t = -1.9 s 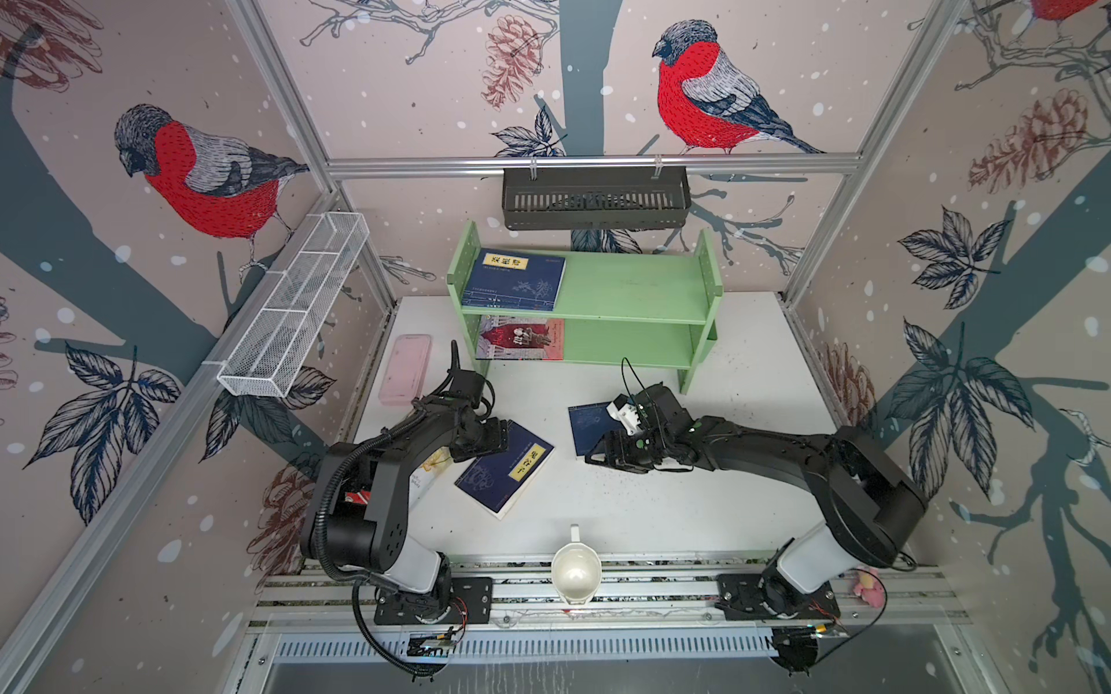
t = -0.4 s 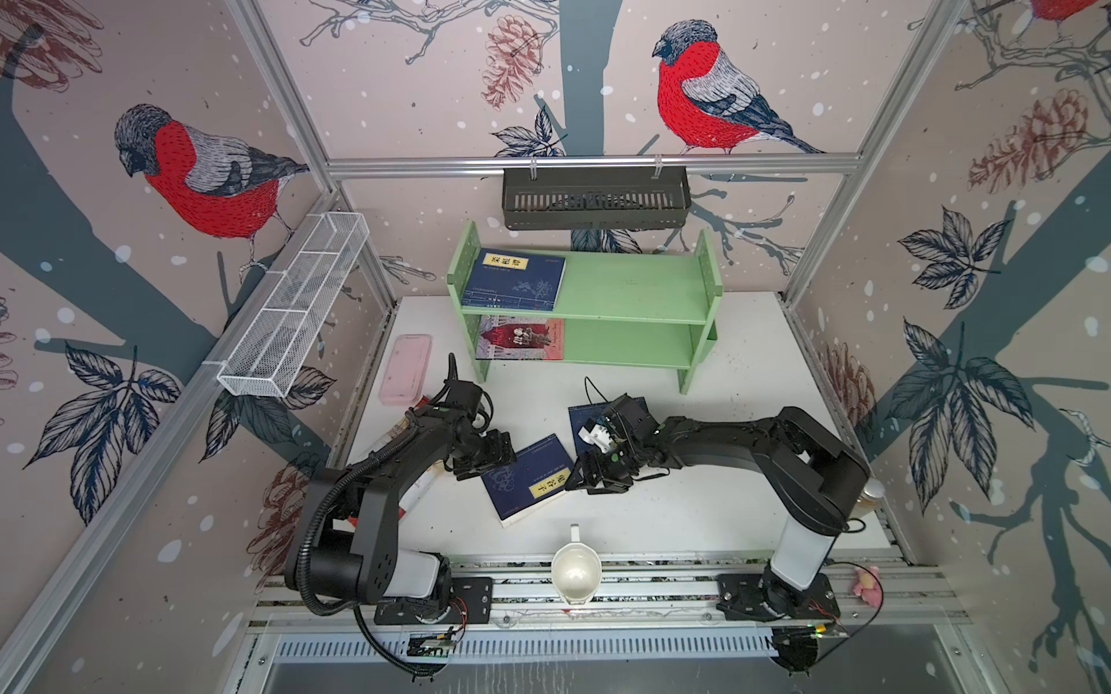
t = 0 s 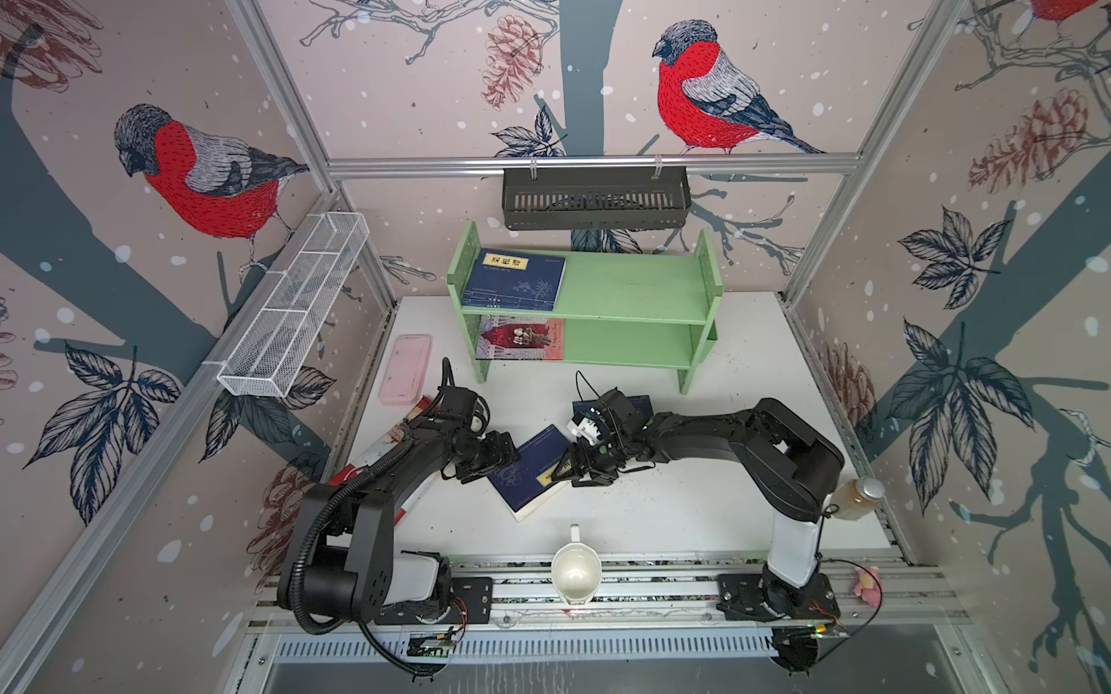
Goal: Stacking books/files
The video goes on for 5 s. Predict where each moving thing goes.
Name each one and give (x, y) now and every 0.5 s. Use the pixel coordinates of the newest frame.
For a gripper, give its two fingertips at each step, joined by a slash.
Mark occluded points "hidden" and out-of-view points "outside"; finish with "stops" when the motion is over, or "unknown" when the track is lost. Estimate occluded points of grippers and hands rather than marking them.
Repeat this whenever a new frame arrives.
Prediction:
dark blue book with yellow label: (531, 468) (533, 458) (533, 458) (534, 461) (540, 463) (540, 449) (543, 412) (545, 375) (536, 299) (529, 239) (525, 239)
robot's left gripper: (491, 475)/(520, 462) (500, 440)/(526, 430) (503, 451)/(531, 443) (515, 457)/(534, 451) (520, 461)/(536, 452) (525, 445)/(527, 444) (520, 414)/(522, 413) (526, 365)/(528, 365) (512, 241)/(513, 239) stops
robot's right gripper: (553, 478)/(572, 484) (555, 459)/(575, 465) (554, 466)/(574, 471) (546, 459)/(565, 467) (545, 452)/(565, 459) (554, 444)/(577, 451) (572, 422)/(596, 428) (597, 394)/(618, 394) (585, 342)/(599, 341) (545, 296)/(559, 299) (546, 272)/(556, 277)

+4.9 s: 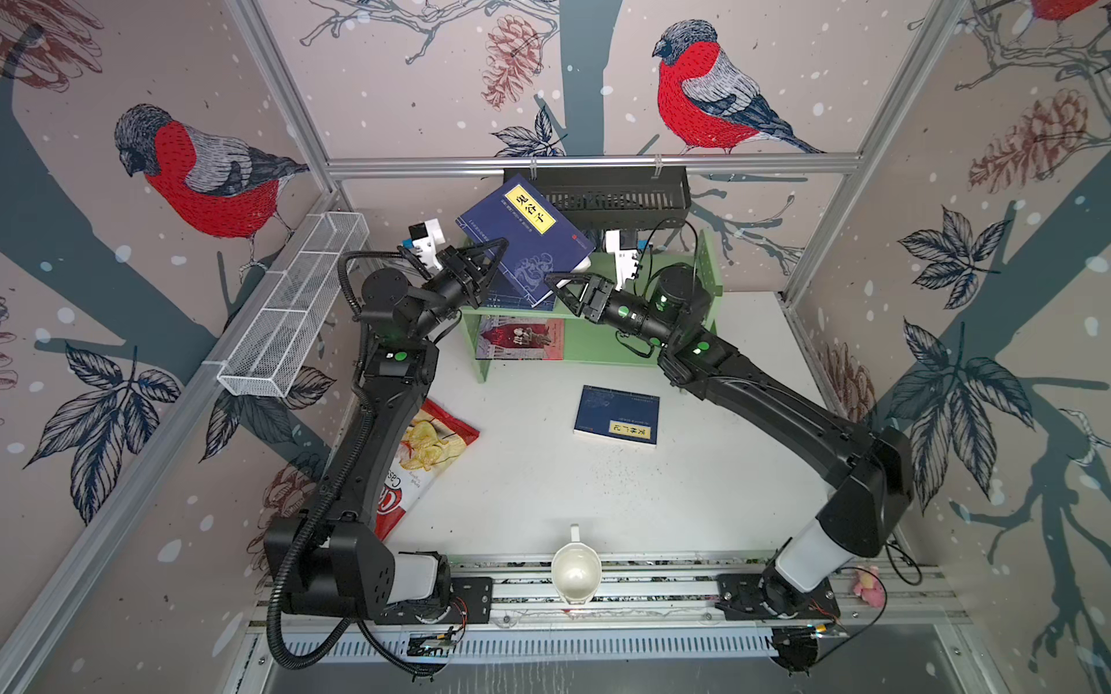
dark blue book with yellow label: (526, 239) (523, 239) (550, 234) (536, 264) (528, 262) (519, 249) (523, 257) (529, 264) (523, 269) stops
robot's left gripper: (505, 243)/(505, 241) (503, 251)/(503, 249) (472, 280)/(475, 265) (485, 290)/(488, 276) (506, 269)/(506, 267) (497, 254)/(497, 252) (475, 277)/(477, 259) (474, 282)/(475, 263) (478, 286)/(478, 267) stops
robot's right gripper: (547, 276)/(559, 281) (543, 263)/(544, 264) (568, 251)/(569, 251) (560, 272)/(561, 273) (557, 274)/(558, 277) (547, 278)/(547, 280) (556, 276)/(557, 277) (551, 285)/(552, 287) (542, 283)/(547, 289) (547, 281)/(556, 290) (557, 286)/(559, 288)

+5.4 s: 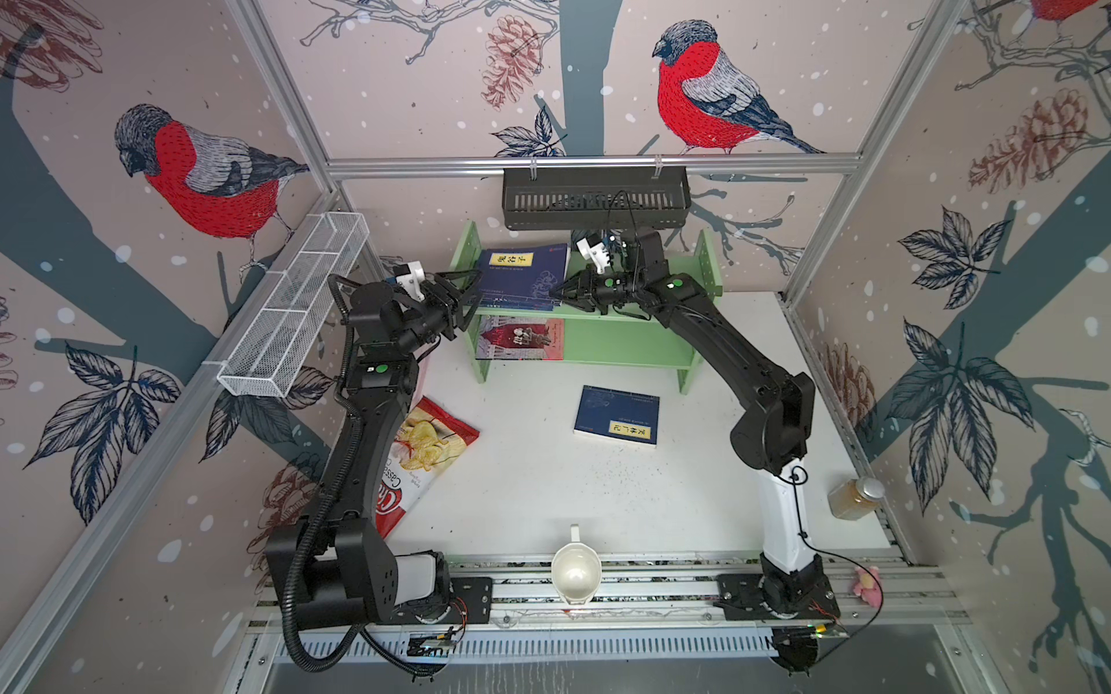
robot's left gripper: (481, 291)/(480, 272) (481, 291)/(480, 272) (481, 291)/(480, 271) (482, 291)/(481, 272) (479, 289)/(481, 273) (479, 292)/(481, 276) (478, 292)/(481, 276) (479, 294)/(481, 277) (479, 294)/(481, 277) (491, 306)/(508, 303) (538, 381)/(561, 391)
robot's right gripper: (550, 293)/(551, 294) (545, 289)/(547, 291) (542, 278)/(556, 292) (548, 275)/(572, 291) (551, 281)/(567, 287) (552, 281)/(566, 285) (551, 286)/(564, 289) (555, 287)/(559, 289) (553, 281)/(563, 285) (570, 308)/(587, 306) (623, 409)/(648, 406)

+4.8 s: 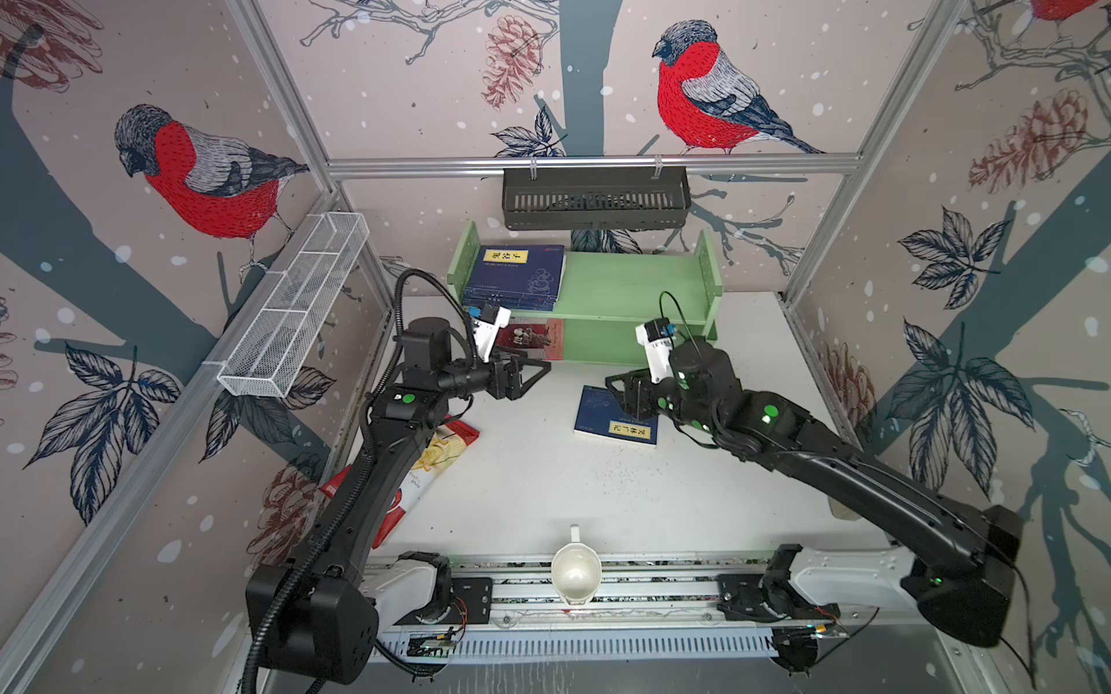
robot's left gripper: (528, 354)/(549, 365) (536, 399)/(561, 403) (547, 408)/(570, 410) (557, 420)/(579, 422) (568, 418)/(589, 419) (576, 421)/(593, 420) (574, 448)/(594, 448) (564, 424)/(587, 434) (568, 413)/(588, 431) (573, 407)/(594, 427) (575, 404)/(596, 423)
robot's right gripper: (607, 380)/(629, 375) (631, 431)/(658, 435) (648, 426)/(673, 437) (654, 415)/(677, 425) (646, 416)/(669, 425) (627, 409)/(650, 414) (618, 412)/(644, 414) (626, 408)/(653, 412) (629, 441)/(656, 450) (628, 453)/(653, 466) (623, 448)/(647, 462)

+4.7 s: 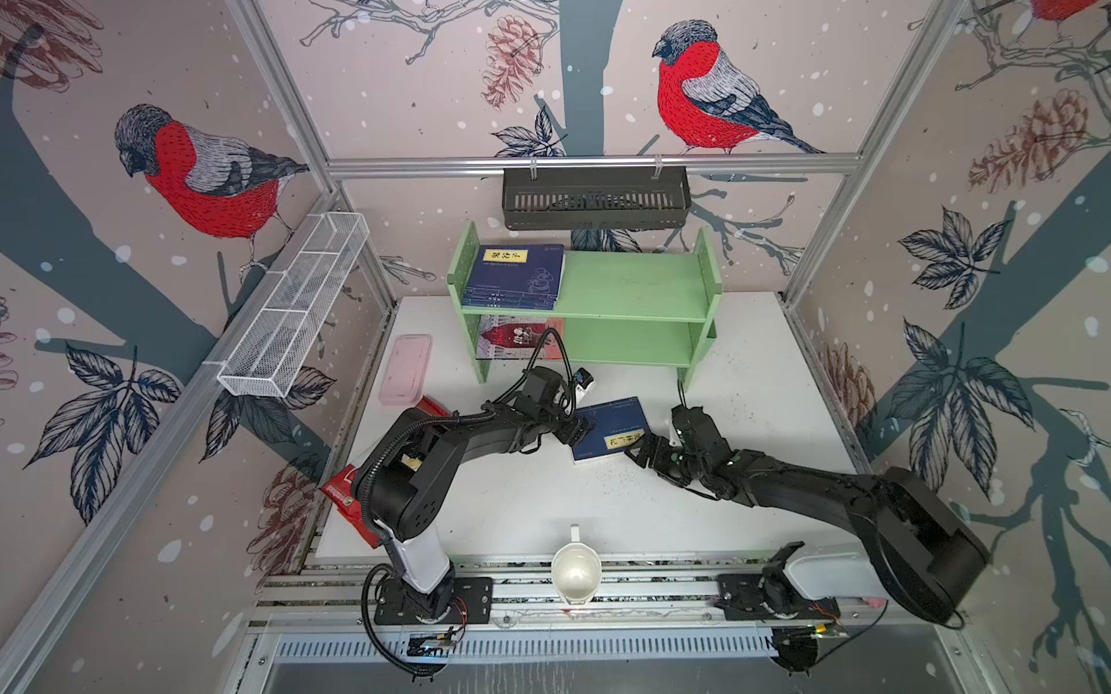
robot's left gripper: (574, 406)/(594, 425) (577, 406)/(596, 424) (580, 423)/(598, 441) (575, 426)/(593, 448) (564, 410)/(587, 427) (556, 413)/(581, 426) (567, 417)/(590, 429) (571, 420)/(594, 430) (574, 448)/(595, 456) (567, 438)/(588, 441) (574, 440)/(592, 442)
robot's right gripper: (626, 450)/(651, 464) (624, 444)/(647, 459) (622, 426)/(644, 441) (619, 423)/(642, 434) (622, 434)/(646, 445) (625, 439)/(649, 451) (625, 432)/(649, 445) (622, 423)/(645, 435) (611, 418)/(634, 426) (611, 425)/(634, 430) (599, 431)/(620, 435)

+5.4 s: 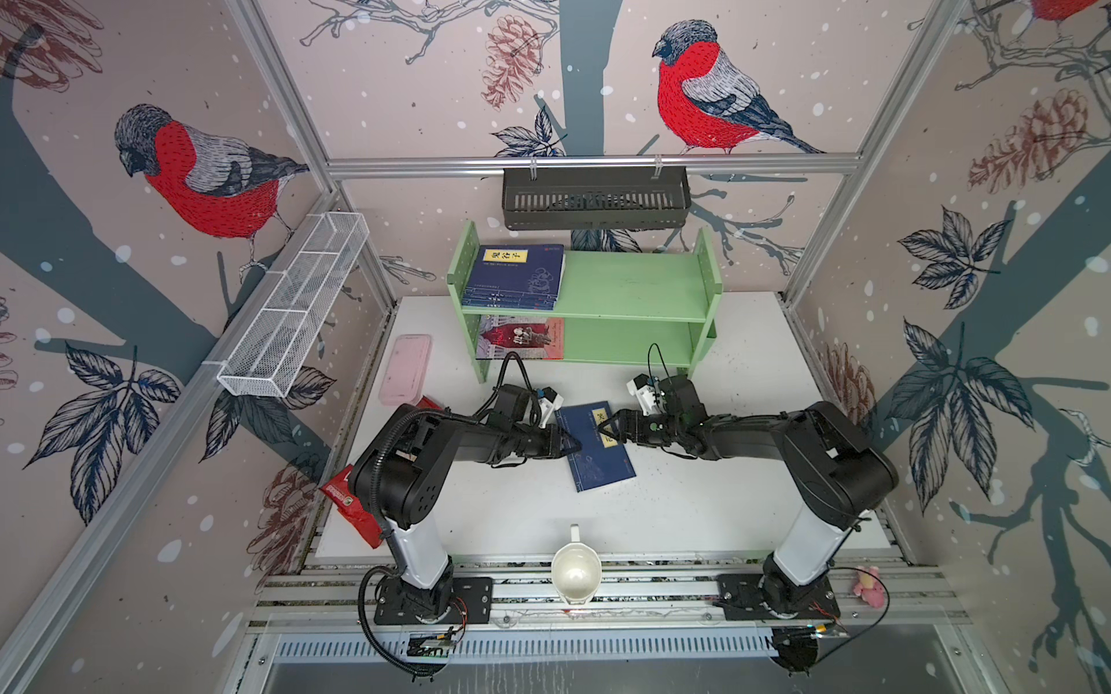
dark blue book with yellow label: (595, 446) (590, 431) (592, 414) (592, 338) (535, 267) (510, 245) (510, 245) (515, 248) (515, 246) (523, 239) (542, 243)
robot's left gripper: (574, 447)/(581, 446) (573, 427)/(575, 427) (572, 416)/(574, 417) (574, 348)/(576, 349) (510, 274)/(511, 274) (493, 263)/(492, 261) (503, 264)/(503, 263) (505, 272)/(505, 269) (505, 263)/(504, 261) (506, 272)/(505, 267) (477, 278)/(480, 265)
robot's right gripper: (600, 431)/(621, 435) (624, 426)/(647, 436) (642, 417)/(667, 427) (667, 381)/(688, 387) (613, 336)/(627, 336) (556, 294)/(570, 297) (544, 264)/(549, 268) (550, 255)/(551, 257) (536, 267)/(539, 270) (547, 261)/(547, 262) (564, 259)/(564, 261)

